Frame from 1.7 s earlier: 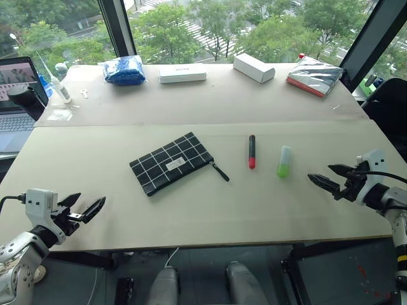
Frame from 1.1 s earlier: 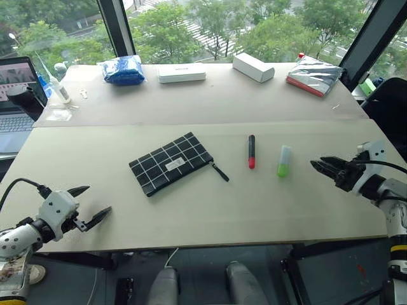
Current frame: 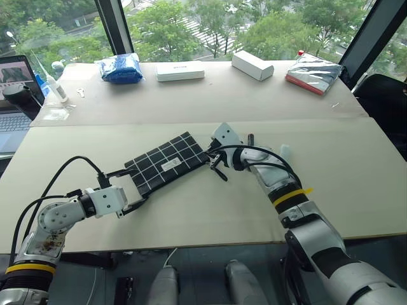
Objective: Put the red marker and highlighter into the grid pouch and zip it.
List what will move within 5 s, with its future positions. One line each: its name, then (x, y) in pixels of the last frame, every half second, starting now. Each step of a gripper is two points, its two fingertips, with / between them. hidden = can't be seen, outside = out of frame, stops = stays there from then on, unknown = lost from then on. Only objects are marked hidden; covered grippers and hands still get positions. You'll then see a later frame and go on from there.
black grid pouch: (167, 164) (164, 165) (161, 166) (159, 167) (160, 167) (161, 166) (162, 165) (159, 163) (158, 159) (162, 158) (163, 158)
left gripper: (137, 169)/(149, 197) (131, 172)/(142, 200) (124, 174)/(135, 202) (123, 175)/(134, 203) (131, 172)/(142, 199) (141, 176)/(147, 192) (151, 181)/(151, 184) (152, 178)/(152, 181) (155, 172)/(155, 176) (156, 171)/(156, 175) (158, 169)/(158, 173)
right gripper: (204, 154)/(205, 152) (198, 158)/(199, 156) (191, 163)/(192, 160) (187, 166)/(188, 163) (188, 166)/(188, 163) (188, 166)/(189, 162) (189, 165)/(189, 162) (199, 149)/(205, 145) (209, 141)/(220, 132) (199, 155)/(209, 146) (189, 162)/(195, 155)

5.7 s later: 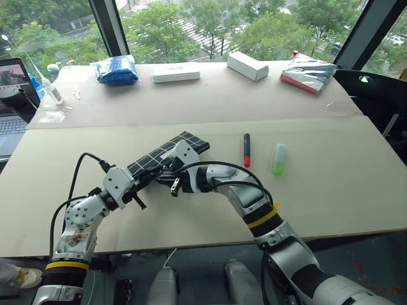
black grid pouch: (167, 158) (169, 156) (175, 156) (177, 156) (179, 156) (180, 156) (180, 155) (179, 153) (181, 155) (181, 159) (183, 161)
green highlighter: (279, 159) (281, 160) (281, 160) (281, 160) (275, 156) (235, 154) (216, 154) (204, 154) (198, 154) (197, 155) (201, 155)
left gripper: (162, 166)/(162, 170) (164, 165)/(164, 169) (171, 164)/(171, 168) (173, 164)/(173, 168) (173, 164)/(173, 168) (172, 165)/(172, 169) (173, 165)/(173, 169) stops
right gripper: (156, 180)/(158, 177) (196, 177)/(201, 166) (259, 162)/(272, 152) (270, 164)/(278, 154) (271, 163)/(274, 154) (238, 162)/(242, 151) (220, 160)/(223, 149) (208, 159)/(210, 148) (200, 159)/(201, 146) (193, 163)/(199, 142) (216, 154)/(227, 133)

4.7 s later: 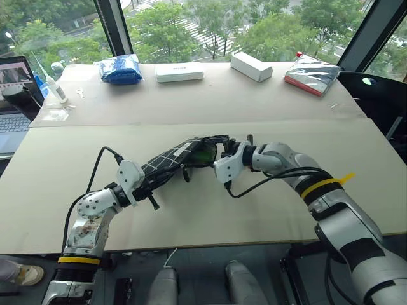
black grid pouch: (181, 159) (184, 162) (186, 162) (188, 162) (188, 162) (190, 162) (191, 163) (190, 165) (191, 163) stops
red and black marker: (250, 151) (247, 152) (252, 152) (255, 143) (242, 139) (223, 149) (205, 159) hidden hidden hidden hidden
green highlighter: (196, 156) (204, 154) (206, 154) (208, 154) (209, 154) hidden hidden hidden (209, 158) hidden hidden
right gripper: (190, 166)/(198, 139) (233, 147)/(247, 130) (244, 153)/(255, 141) (251, 145)/(255, 136) (240, 142)/(243, 136) (218, 153)/(220, 146) (195, 163)/(197, 157) (195, 170)/(200, 151) (233, 163)/(240, 146) (204, 186)/(212, 171) (186, 185)/(193, 174)

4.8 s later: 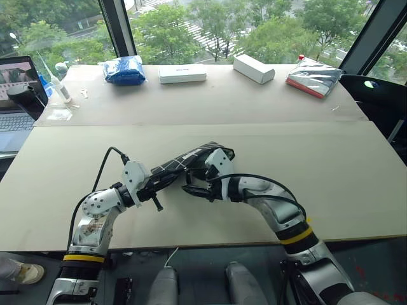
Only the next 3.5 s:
black grid pouch: (192, 163) (192, 162) (193, 161) (199, 162) (210, 165) (219, 171) (221, 175) (219, 175)
left gripper: (181, 170)/(181, 173) (181, 170)/(181, 173) (182, 170)/(182, 173) (186, 171)/(186, 174) (195, 176)/(194, 179) (201, 176)/(200, 180) (202, 173)/(201, 188) (200, 170)/(202, 194)
right gripper: (181, 187)/(191, 173) (193, 181)/(197, 174) (226, 170)/(228, 166) (251, 170)/(255, 164) (267, 182)/(275, 172) (273, 189)/(282, 176) (276, 188)/(284, 174) (279, 186)/(287, 172)

